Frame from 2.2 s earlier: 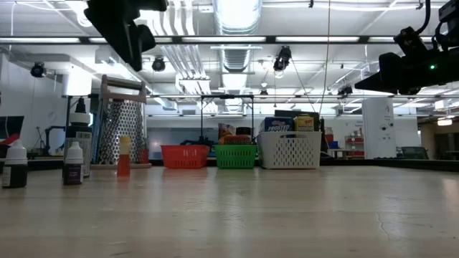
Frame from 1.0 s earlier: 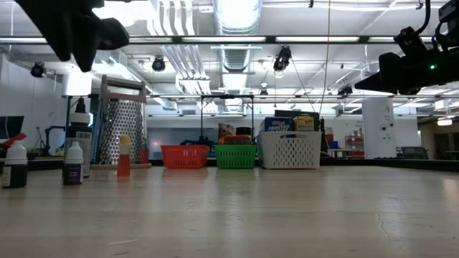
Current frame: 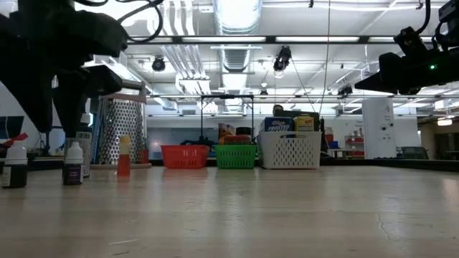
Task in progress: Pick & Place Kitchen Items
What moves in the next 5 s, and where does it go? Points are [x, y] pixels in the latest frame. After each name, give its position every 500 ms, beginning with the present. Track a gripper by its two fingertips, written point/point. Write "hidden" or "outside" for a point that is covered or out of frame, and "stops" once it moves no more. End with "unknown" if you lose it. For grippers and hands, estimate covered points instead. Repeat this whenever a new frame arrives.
small purple-label bottle with white cap: [74, 165] [74, 165] [74, 165] [74, 165] [74, 165] [76, 164] [76, 163] [92, 152] [138, 127] [189, 99] [199, 93]
robot's left gripper: [79, 102]/[56, 93] [97, 121]/[76, 116] [98, 142]/[77, 139] [101, 159]/[80, 157] [97, 161]/[76, 160] [93, 162]/[79, 162] [96, 160]/[82, 159] [108, 145]/[95, 143] [158, 117]/[150, 113] [203, 85]/[203, 81] [205, 87]/[206, 85]

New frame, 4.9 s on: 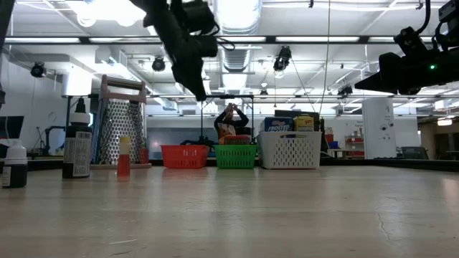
small purple-label bottle with white cap: [199, 91] [197, 107] [194, 122] hidden hidden hidden hidden hidden hidden hidden hidden
robot's left gripper: [206, 83]/[207, 81] [206, 108]/[207, 107] [197, 123]/[198, 122] [194, 133]/[195, 133] [192, 139]/[193, 140] [192, 143]/[193, 144] [188, 149]/[190, 150] [188, 154]/[189, 155] stops

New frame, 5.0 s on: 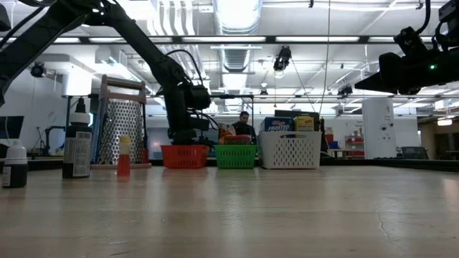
robot's left gripper: [188, 154]/[189, 155] [187, 152]/[189, 153] [188, 145]/[190, 146] [186, 137]/[188, 137] [187, 110]/[189, 110] [185, 72]/[187, 70] [186, 42]/[185, 37] [130, 40]/[130, 34] [100, 43]/[96, 36] [95, 65]/[88, 59] [88, 72]/[79, 66]

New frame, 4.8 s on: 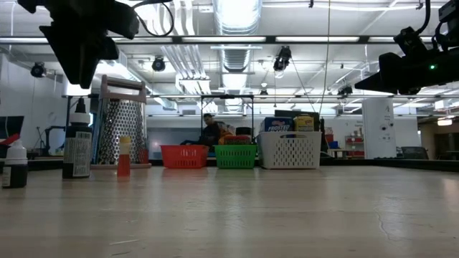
tall dark bottle with black nozzle: [78, 142] [78, 142] [78, 142] [78, 142] [78, 142] [78, 142] [79, 142] [80, 142] [81, 142] [97, 124] [120, 112]
robot's left gripper: [88, 69]/[80, 62] [92, 83]/[82, 77] [89, 90]/[79, 85] [83, 84]/[68, 74] [86, 73]/[72, 63] [92, 93]/[78, 87] [93, 107]/[77, 102] [97, 107]/[83, 104] [95, 107]/[85, 104] [97, 97]/[88, 94] [123, 83]/[119, 80]

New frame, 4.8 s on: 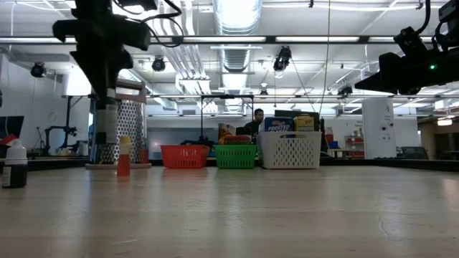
tall dark bottle with black nozzle: [106, 113] [141, 112] [175, 111] [189, 118] [191, 130] [192, 142] [195, 148] [197, 148] stops
robot's left gripper: [113, 84]/[108, 80] [142, 80]/[141, 78] [183, 83]/[183, 82] [191, 96]/[191, 95] [192, 107]/[192, 105] [194, 121]/[194, 120] [197, 128]/[197, 127] stops

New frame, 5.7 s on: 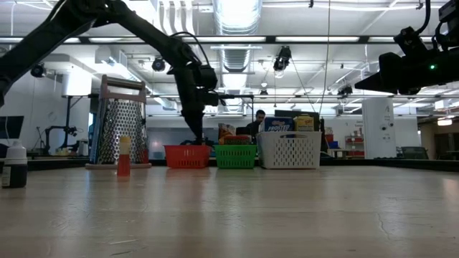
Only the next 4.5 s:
robot's left gripper: [199, 131]/[200, 131] [199, 130]/[200, 130] [200, 133]/[201, 133] [201, 132]/[202, 131] [202, 131]/[203, 131] [201, 129]/[203, 129] [201, 129]/[203, 129] [203, 118]/[205, 118] [193, 98]/[195, 94] [177, 62]/[179, 54]

